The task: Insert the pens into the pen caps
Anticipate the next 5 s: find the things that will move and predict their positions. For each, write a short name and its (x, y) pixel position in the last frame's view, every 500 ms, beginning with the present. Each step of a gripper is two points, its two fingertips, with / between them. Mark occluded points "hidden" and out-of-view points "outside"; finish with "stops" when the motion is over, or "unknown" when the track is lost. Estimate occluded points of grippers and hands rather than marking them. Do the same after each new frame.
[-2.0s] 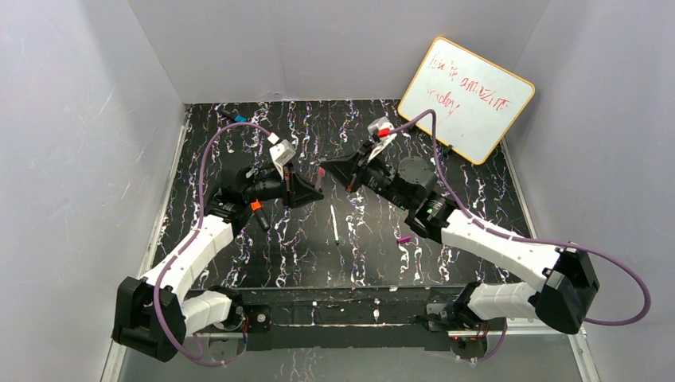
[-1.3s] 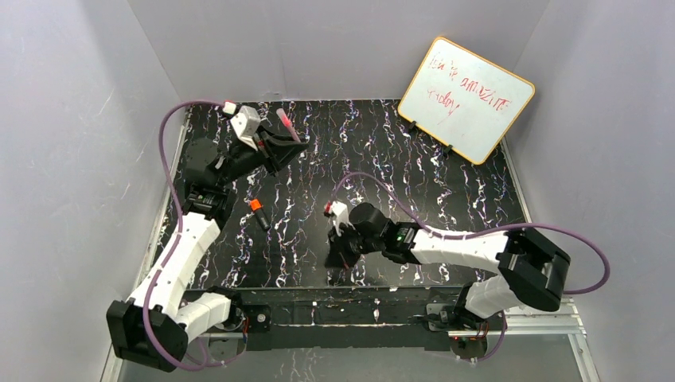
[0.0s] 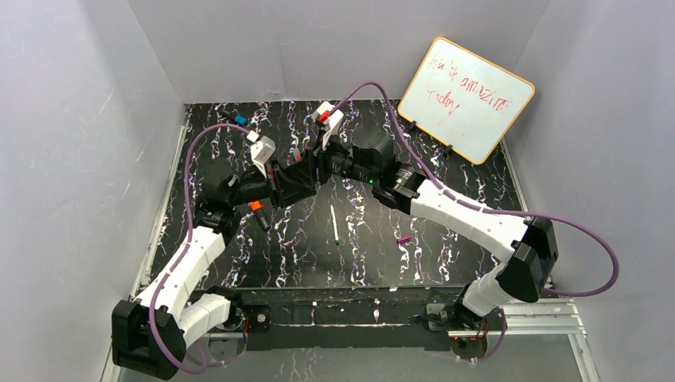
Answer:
pink pen: (303, 171) (306, 176) (308, 176) (312, 172) (315, 169) (315, 166) (313, 165) (306, 179) (302, 189) (291, 188) (279, 209)
robot's left gripper: (315, 190)/(315, 191) (316, 193)/(317, 194) (317, 191)/(317, 192) (317, 180)/(318, 181) (317, 178)/(318, 179) (317, 173)/(317, 174) (314, 168)/(315, 169) (311, 170)/(312, 172) (304, 175)/(305, 176) (287, 186)/(288, 186) (276, 206)/(278, 206)
robot's right gripper: (286, 168)/(295, 159) (288, 155)/(290, 152) (295, 156)/(296, 155) (304, 147)/(306, 146) (308, 151)/(309, 149) (308, 150)/(309, 148) (306, 153)/(306, 152) (297, 166)/(298, 164) (301, 168)/(312, 159) (342, 139)/(355, 132) (354, 153)/(370, 146)

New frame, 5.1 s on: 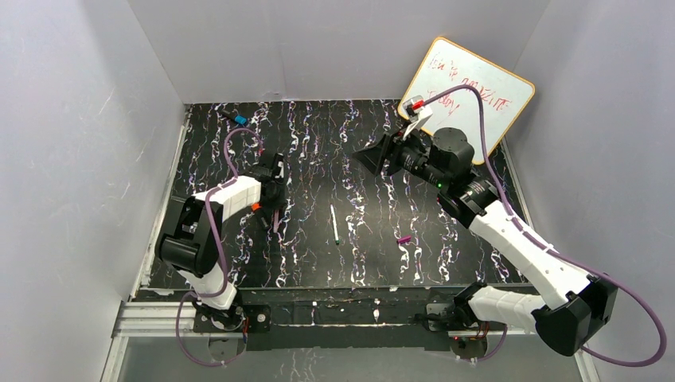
white pen: (334, 225) (334, 225) (334, 225) (334, 225) (335, 225) (335, 226) (324, 187) (317, 173) (312, 177) (306, 181) (307, 182)
robot's left gripper: (278, 207)/(280, 207) (270, 202)/(278, 201) (268, 172)/(278, 170) (264, 188)/(274, 187) (254, 188)/(264, 187) (253, 188)/(264, 187) (258, 187)/(268, 186) (296, 203)/(302, 202) (310, 193)/(314, 196) (315, 197)/(318, 200) (316, 197)/(318, 197)
robot's right gripper: (353, 152)/(368, 145) (356, 160)/(373, 153) (345, 214)/(360, 211) (328, 208)/(338, 205) (327, 209)/(336, 206) (331, 219)/(337, 217) (332, 219)/(333, 219) (319, 169)/(320, 169) (316, 167)/(316, 167) (313, 170)/(314, 170) (306, 178)/(307, 177)

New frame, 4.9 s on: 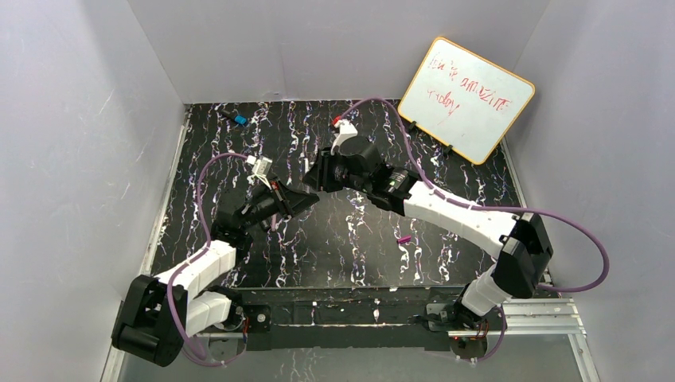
white pen: (308, 181) (302, 183) (298, 184) (297, 187) (299, 190) (301, 191) (302, 193) (303, 194) (314, 192) (328, 194) (333, 197)
magenta pen cap: (403, 240) (403, 240) (403, 240) (403, 240) (403, 240) (403, 239) (402, 238) (398, 228) (365, 166) (345, 162) (343, 163)
robot's left gripper: (317, 197)/(318, 197) (312, 198)/(313, 198) (305, 200)/(306, 200) (305, 205)/(306, 205) (307, 207)/(308, 207) (308, 209)/(309, 209) (309, 211)/(309, 210) (309, 212)/(310, 212) (327, 212)/(327, 212) (336, 215)/(337, 215) (339, 216)/(339, 216)
robot's right gripper: (304, 178)/(311, 177) (370, 161)/(397, 174) (411, 204)/(439, 224) (409, 211)/(423, 239) (404, 226)/(408, 236) (407, 232)/(410, 241) (405, 234)/(407, 239) (398, 210)/(400, 213) (355, 156)/(359, 158) (345, 153)/(349, 154) (341, 154)/(345, 156)

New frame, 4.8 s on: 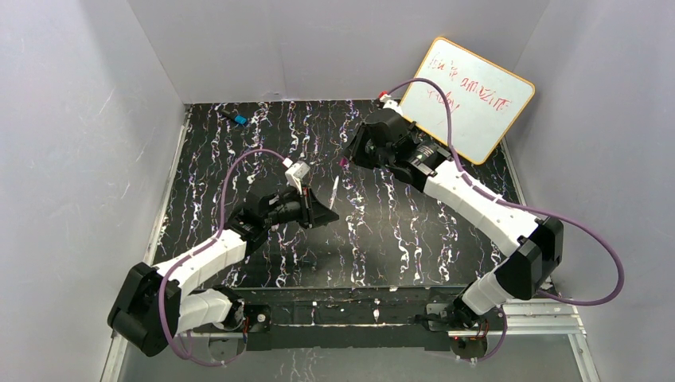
magenta pen cap: (344, 161) (341, 167) (339, 173) (336, 178) (336, 180) (341, 179) stops
robot's right gripper: (344, 153)/(348, 154) (340, 155)/(344, 157) (339, 163)/(344, 164) (334, 176)/(339, 177) (319, 180)/(349, 180) (347, 156)/(358, 155) (342, 168)/(344, 164) (342, 167)/(346, 162) (333, 172)/(337, 168) (332, 173)/(336, 169) (334, 165)/(339, 162)

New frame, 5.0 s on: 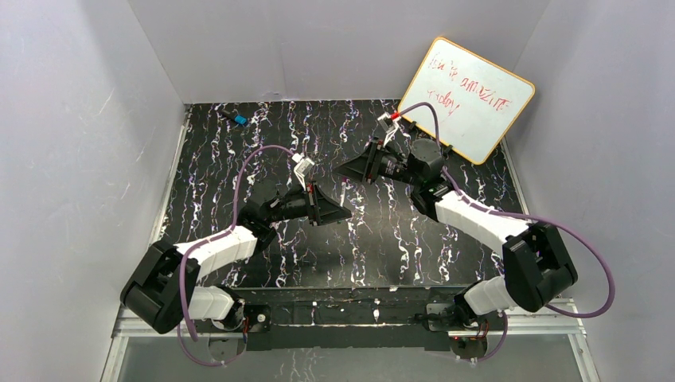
white pen: (343, 198) (343, 198) (343, 199) (345, 200) (340, 201) (336, 201) (331, 200) (327, 195) (324, 190) (318, 235) (312, 286)
magenta pen cap: (344, 179) (345, 179) (345, 180) (346, 181) (345, 186) (342, 188) (336, 187) (333, 183) (331, 179) (327, 223) (324, 272)
robot's left gripper: (351, 214)/(351, 215) (351, 214)/(351, 215) (351, 215)/(351, 216) (352, 218)/(353, 218) (342, 219)/(342, 220) (338, 217)/(338, 218) (333, 215)/(333, 216) (331, 208)/(331, 208) (325, 199)/(325, 199) (320, 193)/(319, 193) (320, 159)/(320, 159)
robot's right gripper: (333, 168)/(337, 165) (334, 164)/(339, 160) (336, 168)/(337, 168) (337, 173)/(338, 172) (339, 179)/(341, 178) (332, 177)/(333, 176) (329, 177)/(330, 176) (327, 172)/(328, 172) (324, 173)/(325, 173) (320, 187)/(322, 186) (310, 275)/(311, 274)

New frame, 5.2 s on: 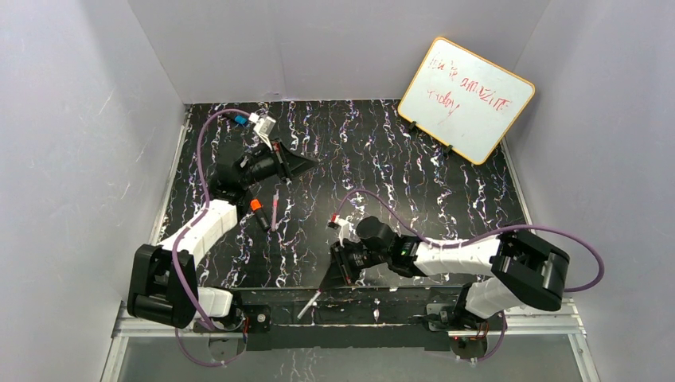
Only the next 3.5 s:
white pen: (310, 304) (314, 225) (320, 201) (330, 205) stops
magenta pen cap: (323, 289) (333, 216) (335, 191) (346, 193) stops
robot's left gripper: (318, 162)/(318, 162) (303, 174)/(303, 174) (270, 176)/(270, 176) (267, 180)/(267, 180) (266, 180)/(266, 180) (266, 181)/(266, 181) (252, 158)/(260, 156) (226, 159)/(256, 156)
robot's right gripper: (321, 287)/(322, 286) (329, 222)/(330, 221) (331, 185)/(333, 185) (343, 196)/(345, 197) (343, 198)/(345, 199) (343, 192)/(352, 199) (363, 155)/(386, 159) (387, 167)/(413, 165)

